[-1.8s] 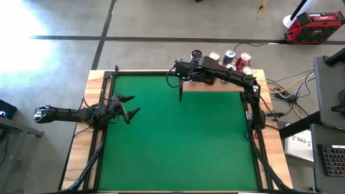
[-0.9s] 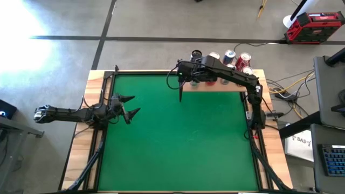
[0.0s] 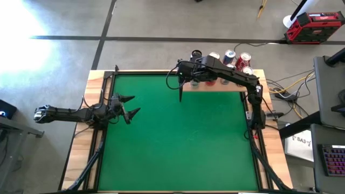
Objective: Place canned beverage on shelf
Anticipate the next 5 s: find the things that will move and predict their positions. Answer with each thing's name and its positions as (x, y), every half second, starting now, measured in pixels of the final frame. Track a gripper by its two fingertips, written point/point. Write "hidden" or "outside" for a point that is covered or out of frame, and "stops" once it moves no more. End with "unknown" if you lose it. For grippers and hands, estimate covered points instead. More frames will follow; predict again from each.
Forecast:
robot's right gripper: (190, 76)/(200, 75) (189, 77)/(200, 76) (190, 74)/(201, 74) (191, 72)/(201, 72) (190, 71)/(201, 71) (189, 76)/(203, 75) (195, 100)/(208, 96) (199, 118)/(204, 111) (204, 122)/(205, 111) (209, 124)/(209, 111) (216, 117)/(216, 104)

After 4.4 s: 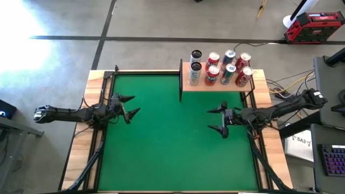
robot's right gripper: (207, 125)/(207, 112) (214, 117)/(215, 105) (220, 115)/(219, 103) stops

